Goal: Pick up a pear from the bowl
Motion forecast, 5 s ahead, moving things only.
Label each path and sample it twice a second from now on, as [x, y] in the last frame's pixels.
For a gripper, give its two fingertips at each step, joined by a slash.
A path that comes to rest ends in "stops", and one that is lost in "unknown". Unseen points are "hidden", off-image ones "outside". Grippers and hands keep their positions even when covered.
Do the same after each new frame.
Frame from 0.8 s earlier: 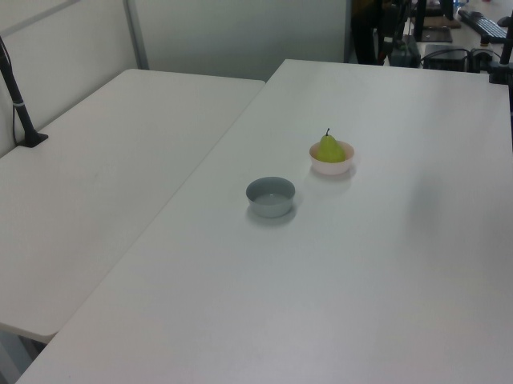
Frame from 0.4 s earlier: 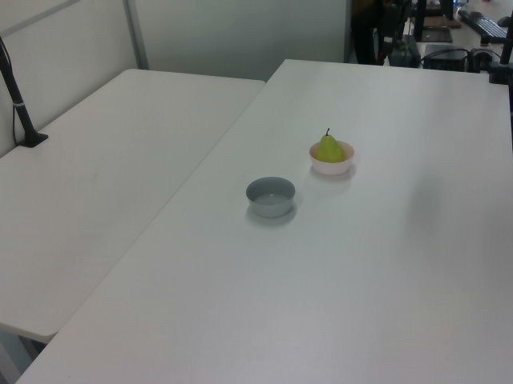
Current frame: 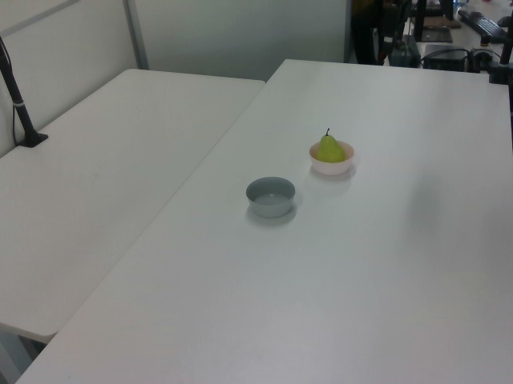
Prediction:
green pear: [330, 151] [330, 151] [330, 151] [330, 151] [330, 151] [331, 151] [330, 151] [329, 152] [332, 132] [340, 112] [358, 97]
gripper: [397, 40]/[388, 52] [393, 44]/[389, 57] [376, 64]/[378, 80] [349, 88]/[351, 106] [336, 109]/[336, 127] [330, 131]/[330, 149] [332, 142]/[333, 154] [330, 143]/[331, 153] [329, 130]/[329, 139] [344, 98]/[343, 107] [362, 83]/[363, 90]

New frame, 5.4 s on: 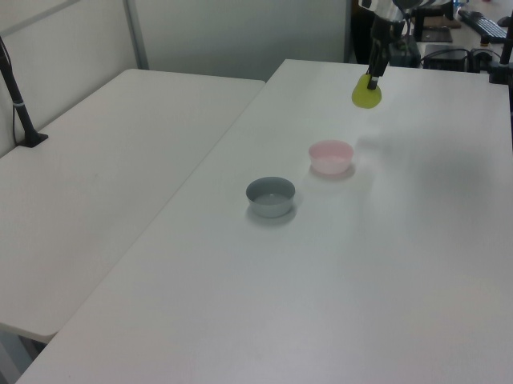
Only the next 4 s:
green pear: [366, 93] [361, 108] [359, 115] stops
gripper: [370, 83]/[371, 89] [365, 95]/[365, 101] [362, 106]/[362, 112] [362, 95]/[361, 106] [373, 67]/[368, 79] [396, 37]/[388, 47] [402, 28]/[387, 36] [403, 29]/[392, 38] [394, 33]/[384, 42]

